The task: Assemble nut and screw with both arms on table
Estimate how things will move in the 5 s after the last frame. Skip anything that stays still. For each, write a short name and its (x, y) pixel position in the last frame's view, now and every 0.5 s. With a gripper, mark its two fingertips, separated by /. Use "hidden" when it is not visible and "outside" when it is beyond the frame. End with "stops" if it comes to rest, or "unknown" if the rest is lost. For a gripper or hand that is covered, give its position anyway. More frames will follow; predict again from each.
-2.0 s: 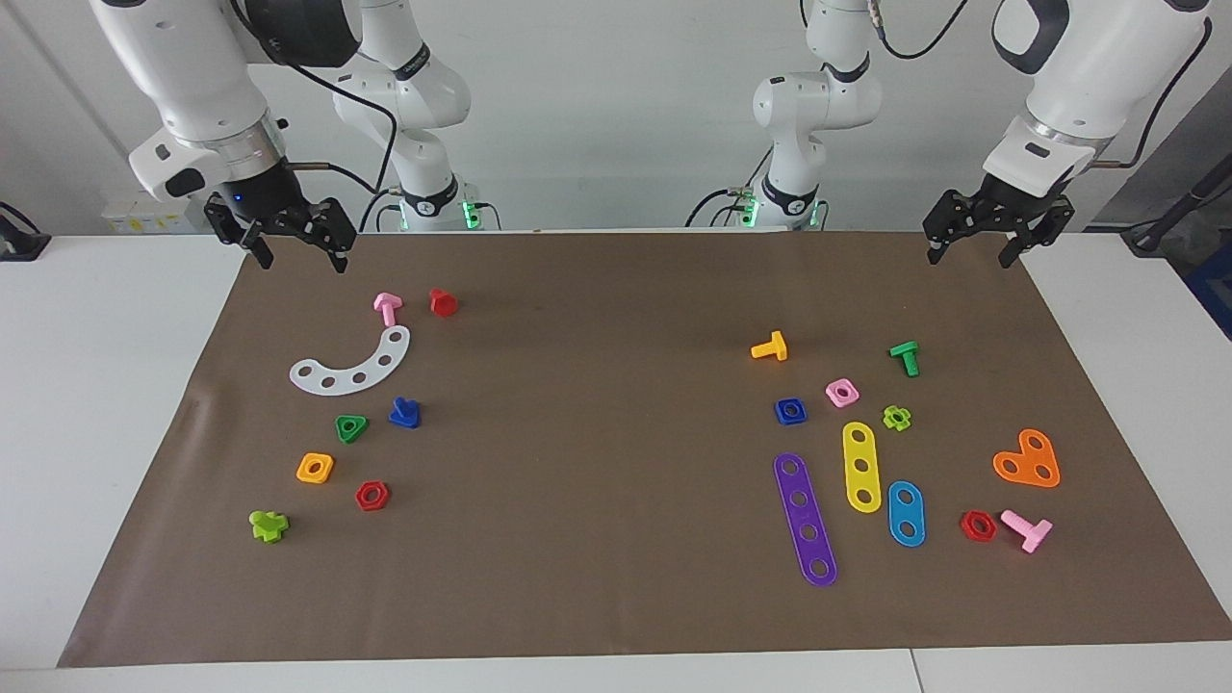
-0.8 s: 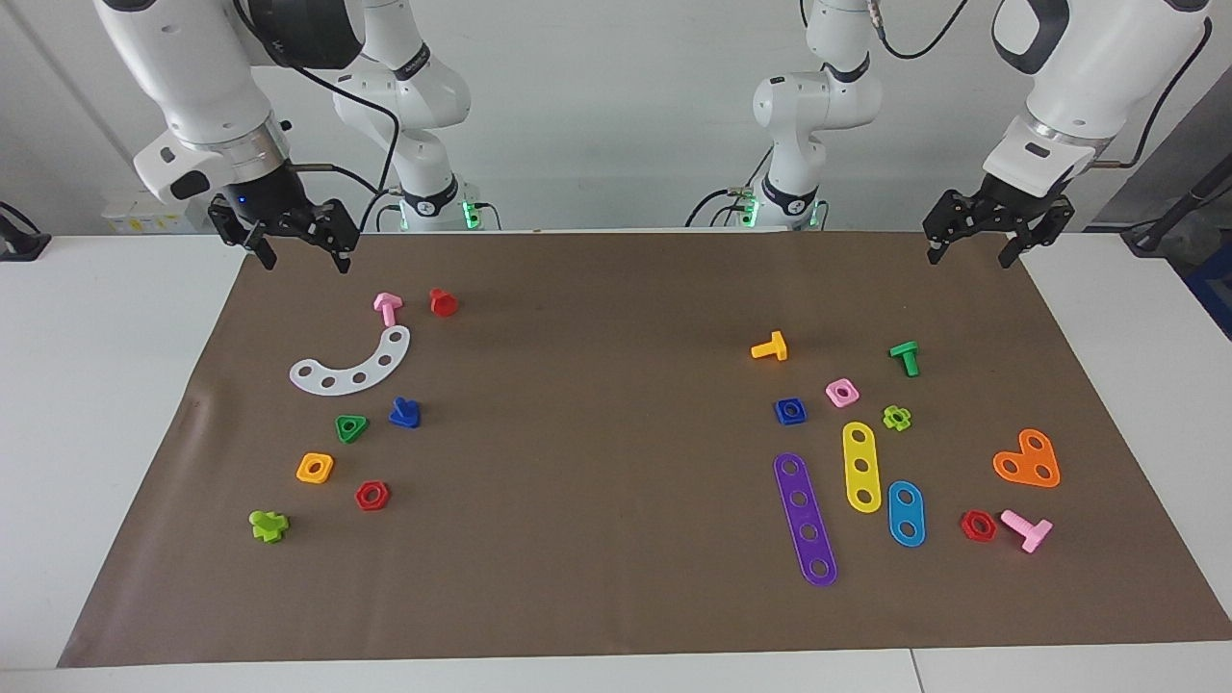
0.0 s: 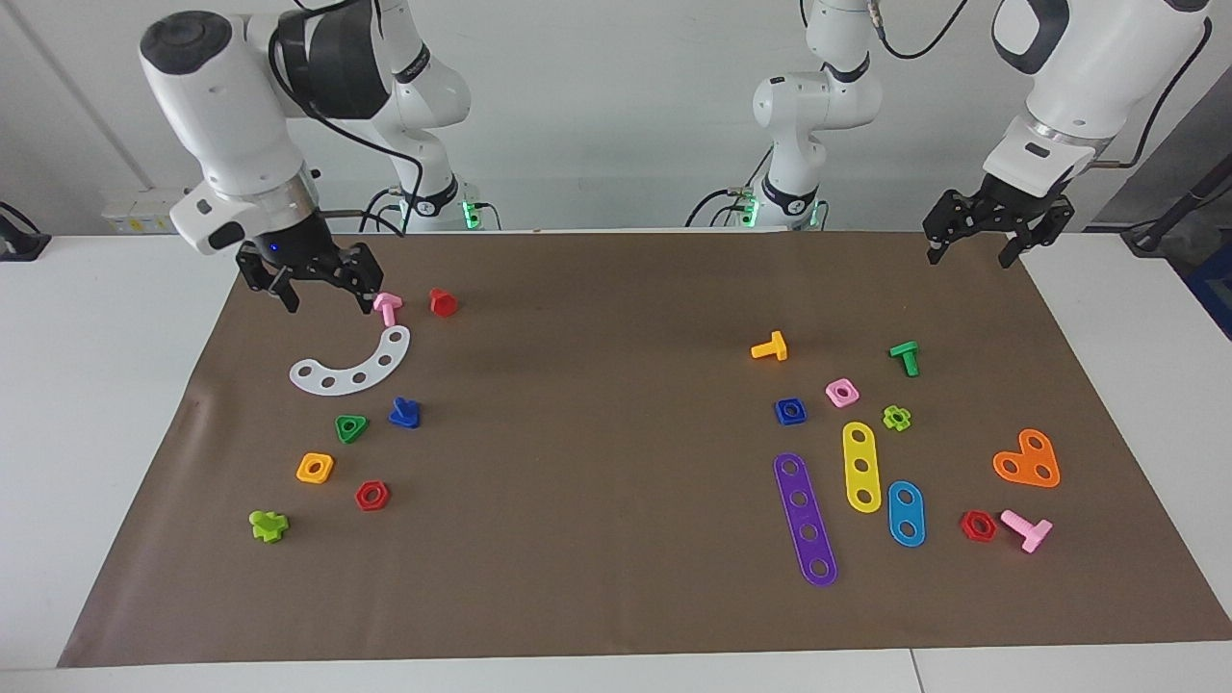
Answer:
robot's right gripper: (312, 340)/(378, 340) (356, 393)/(415, 389) (374, 402)/(429, 395) (380, 406)/(424, 399) (387, 408)/(417, 402) (386, 409)/(413, 404) (389, 409)/(412, 405) (389, 410)/(412, 406) (391, 410)/(411, 406) (396, 410)/(406, 408) (405, 403)/(416, 402)

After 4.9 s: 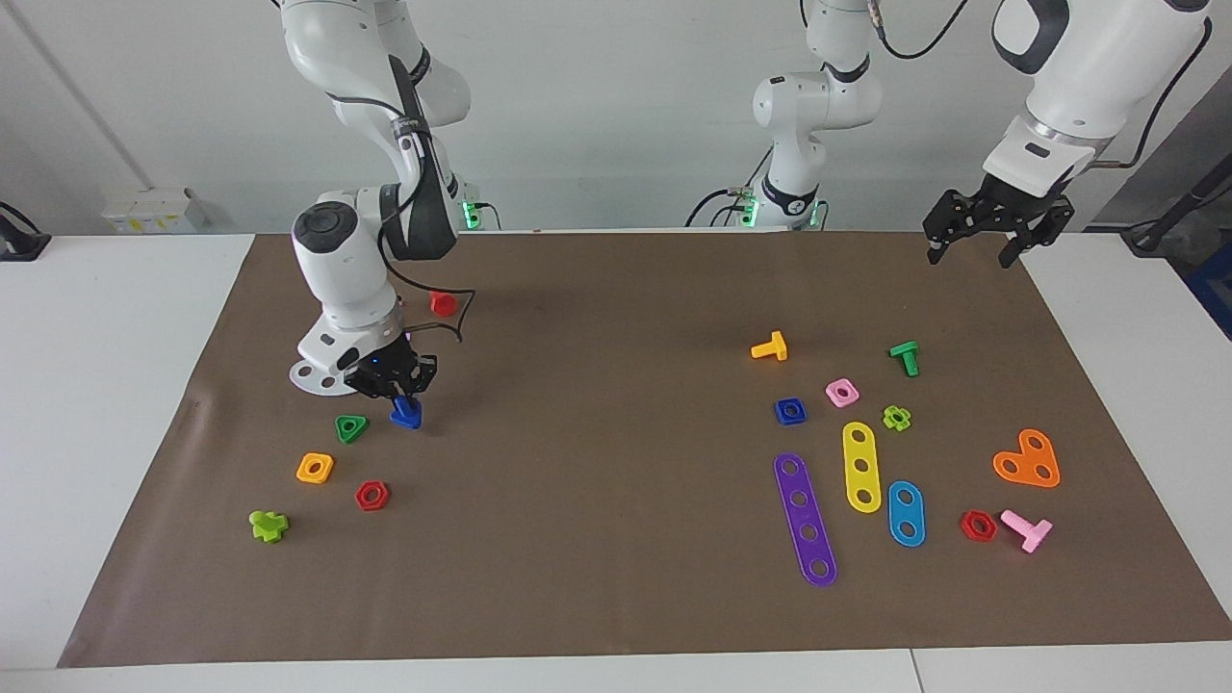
blue screw: (406, 412) (457, 387) (555, 367) (616, 384) (643, 396) stops
robot's left gripper: (938, 257)/(1005, 260) (938, 257)/(1005, 260) (938, 257)/(1005, 260) (938, 257)/(1005, 260) (938, 257)/(1005, 260) (938, 257)/(1005, 260) (933, 259)/(1000, 262) (869, 303)/(932, 304) (817, 366)/(871, 364) (794, 401)/(843, 396) (770, 420)/(813, 414)
robot's right gripper: (400, 407)/(411, 405) (449, 381)/(461, 380) (562, 362)/(573, 361) (637, 382)/(647, 381) (640, 394)/(649, 394) (633, 397)/(643, 396) (606, 383)/(657, 381) (495, 363)/(556, 369) (350, 315)/(417, 325) (253, 266)/(323, 275) (230, 236)/(302, 245)

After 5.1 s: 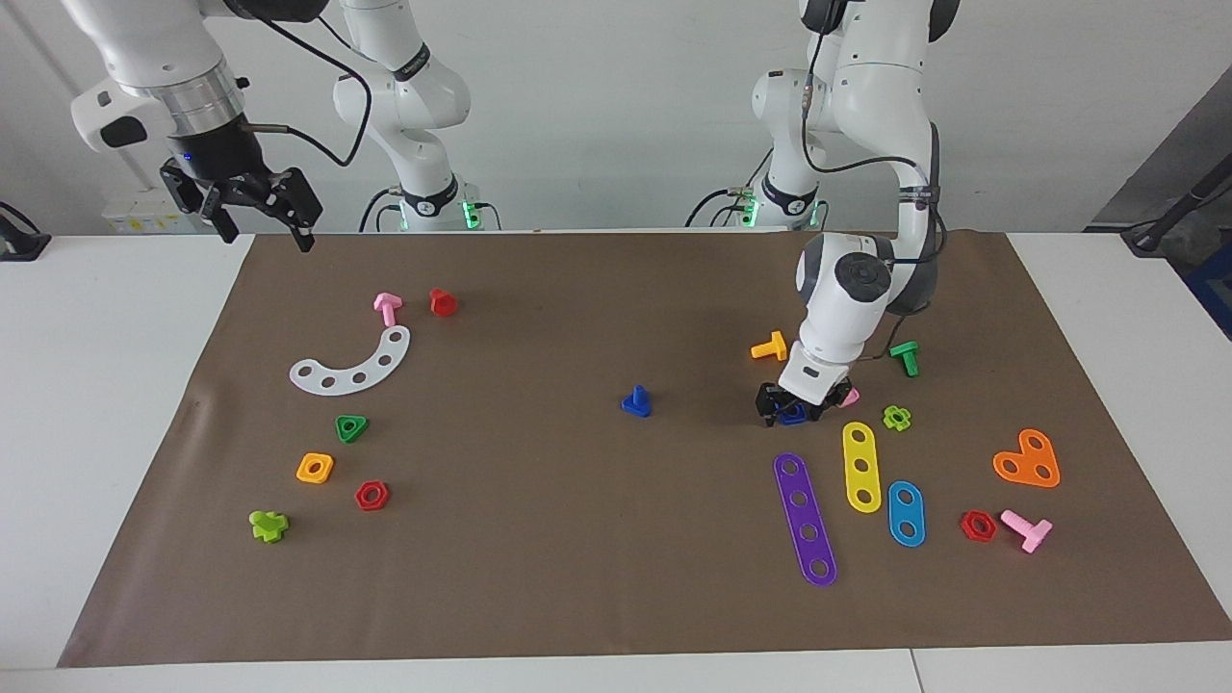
blue square nut: (789, 410) (795, 408) (788, 411) (687, 405) (652, 389) (646, 387) (640, 388) stops
robot's left gripper: (771, 420)/(813, 414) (787, 415)/(810, 412) (771, 423)/(797, 421) (673, 412)/(700, 414) (637, 397)/(663, 400) (630, 395)/(656, 398) (628, 392)/(653, 395) (621, 391)/(659, 396) (633, 393)/(687, 397) (749, 369)/(808, 368) (862, 319)/(923, 314)

